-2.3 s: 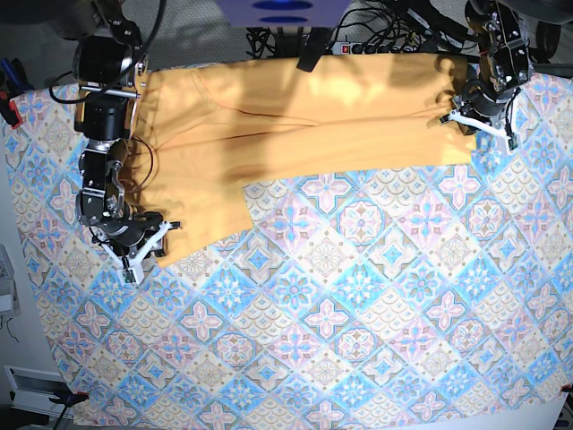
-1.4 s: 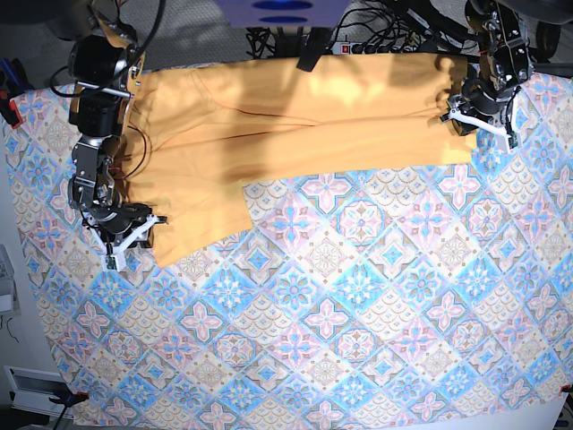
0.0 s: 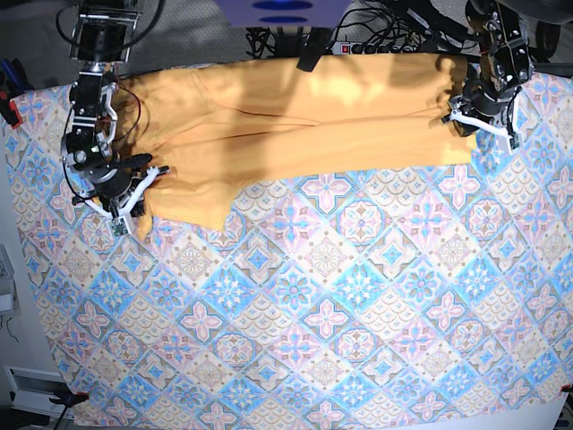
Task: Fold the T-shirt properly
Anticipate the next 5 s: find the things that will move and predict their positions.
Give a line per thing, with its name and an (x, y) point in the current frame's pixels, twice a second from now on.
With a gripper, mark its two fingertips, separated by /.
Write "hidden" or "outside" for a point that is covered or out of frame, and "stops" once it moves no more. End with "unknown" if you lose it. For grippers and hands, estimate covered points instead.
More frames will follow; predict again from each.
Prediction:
robot's left gripper: (474, 122)/(458, 128) (474, 122)/(458, 128) (474, 122)/(458, 128) (474, 122)/(458, 129) (474, 122)/(458, 128) (472, 123)/(456, 130) (490, 118)/(476, 127) (470, 114)/(455, 121) (475, 100)/(453, 108) (478, 110)/(454, 118) (481, 109)/(458, 117)
robot's right gripper: (140, 206)/(138, 207) (129, 165)/(127, 166) (126, 143)/(124, 144) (119, 147)/(110, 147) (175, 166)/(167, 168) (182, 127)/(174, 129) (189, 139)/(180, 142) (193, 137)/(184, 139) (192, 143)/(184, 145) stops

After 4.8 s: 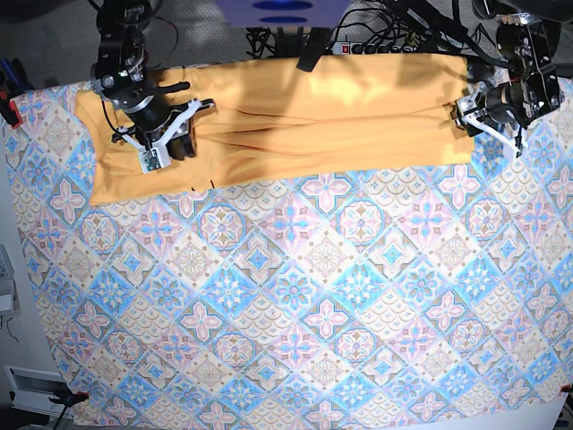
yellow T-shirt: (270, 123) (270, 123) (270, 123) (270, 123) (279, 124) (292, 128) (284, 131) (263, 132) (256, 132) stops
robot's left gripper: (479, 110)/(456, 118) (479, 111)/(456, 119) (470, 108)/(445, 114) (455, 108)/(430, 114) (442, 117)/(439, 118) (482, 129)/(479, 130) (406, 139)/(402, 140) (349, 154)/(346, 155) (317, 147)/(314, 147) (301, 154)/(292, 153) (320, 151)/(307, 149)
robot's right gripper: (193, 144)/(184, 146) (193, 144)/(184, 146) (193, 143)/(184, 146) (194, 151)/(185, 153) (193, 152)/(184, 155) (192, 153)/(183, 155) (191, 153)/(182, 155) (191, 152)/(182, 154) (183, 155)/(174, 157) stops

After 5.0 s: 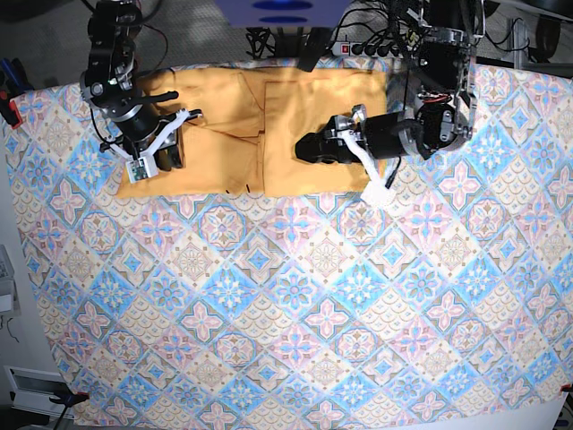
yellow T-shirt: (256, 132) (256, 132) (256, 132) (256, 132) (256, 130) (270, 133) (278, 134) stops
robot's left gripper: (320, 151)/(307, 149) (402, 137)/(386, 141) (383, 123)/(366, 126) (381, 118)/(365, 122) (365, 119)/(363, 120) (394, 134)/(392, 134) stops
robot's right gripper: (179, 155)/(170, 158) (181, 155)/(172, 158) (181, 155)/(172, 158) (181, 155)/(172, 158) (179, 155)/(170, 158) (170, 156)/(161, 158) (160, 144)/(143, 146) (176, 147)/(152, 148) (200, 139)/(160, 143) (195, 136)/(158, 135) (184, 136)/(165, 134)

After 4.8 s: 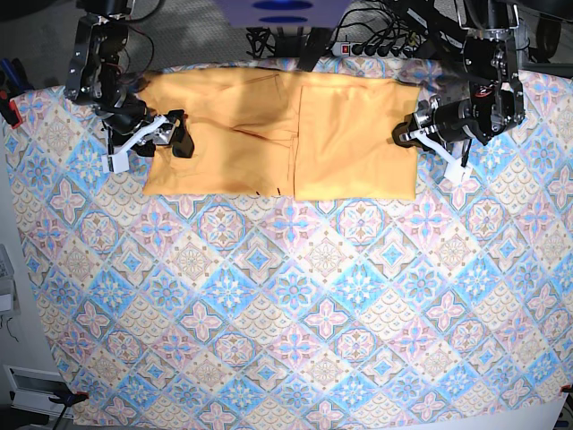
yellow T-shirt: (278, 134) (278, 134) (279, 134) (280, 134) (271, 160) (260, 178) (288, 177) (314, 175) (324, 175) stops
robot's left gripper: (398, 135)/(397, 135) (398, 135)/(397, 135) (398, 135)/(397, 135) (397, 135)/(396, 136) (368, 155)/(367, 155) (360, 156)/(358, 157) (359, 159)/(358, 160) (359, 159)/(358, 160) (356, 159)/(355, 160) (356, 158)/(354, 159) (361, 157)/(359, 158)
robot's right gripper: (192, 138)/(160, 136) (181, 129)/(170, 128) (197, 136)/(186, 135) (198, 133)/(196, 133) (190, 176)/(188, 176) (177, 207)/(175, 208) (260, 207)/(258, 208) (328, 200)/(326, 202) (355, 181)/(353, 182) (365, 179)/(351, 191) (299, 208)/(283, 217)

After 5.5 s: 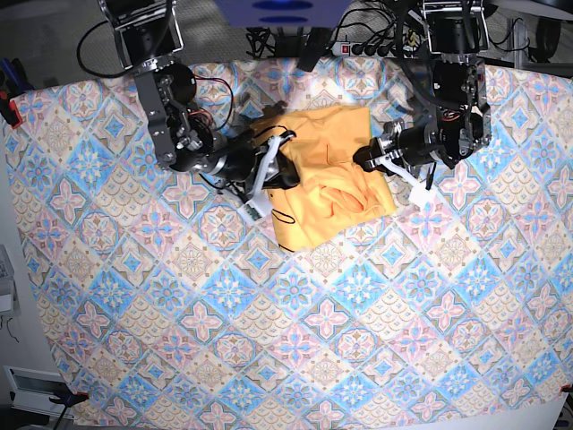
robot's left gripper: (360, 159)/(358, 159) (361, 160)/(359, 161) (373, 166)/(371, 167) (394, 160)/(376, 170) (389, 166)/(367, 171) (380, 146)/(356, 147) (367, 142)/(359, 142) (367, 142)/(359, 142) (369, 136)/(361, 137) (369, 137)/(361, 138) (369, 154)/(361, 154)
robot's right gripper: (299, 167)/(295, 170) (345, 140)/(343, 146) (300, 196)/(297, 200) (297, 188)/(294, 192) (292, 188)/(288, 191) (334, 205)/(332, 210) (327, 191)/(322, 208) (340, 199)/(335, 214) (353, 206)/(349, 220) (338, 260)/(329, 272) (321, 213)/(312, 226)

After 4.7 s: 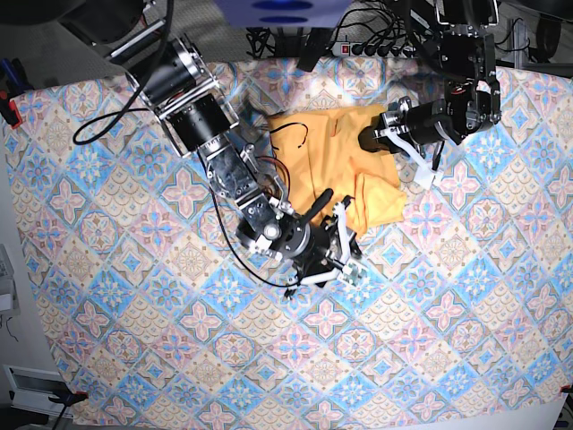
robot's left gripper: (370, 138)/(362, 139) (379, 144)/(371, 144) (393, 179)/(371, 170) (393, 187)/(368, 166) (393, 190)/(370, 169) (429, 209)/(422, 205) (469, 214)/(450, 212) (412, 157)/(391, 155) (371, 152)/(361, 152) (382, 138)/(373, 137) (341, 124)/(331, 121)
robot's right gripper: (343, 252)/(334, 265) (320, 196)/(311, 209) (318, 179)/(310, 192) (318, 170)/(309, 183) (319, 172)/(310, 185) (318, 173)/(310, 185) (323, 185)/(314, 198) (308, 220)/(302, 228) (333, 240)/(333, 241) (309, 222)/(309, 222) (308, 237)/(308, 237)

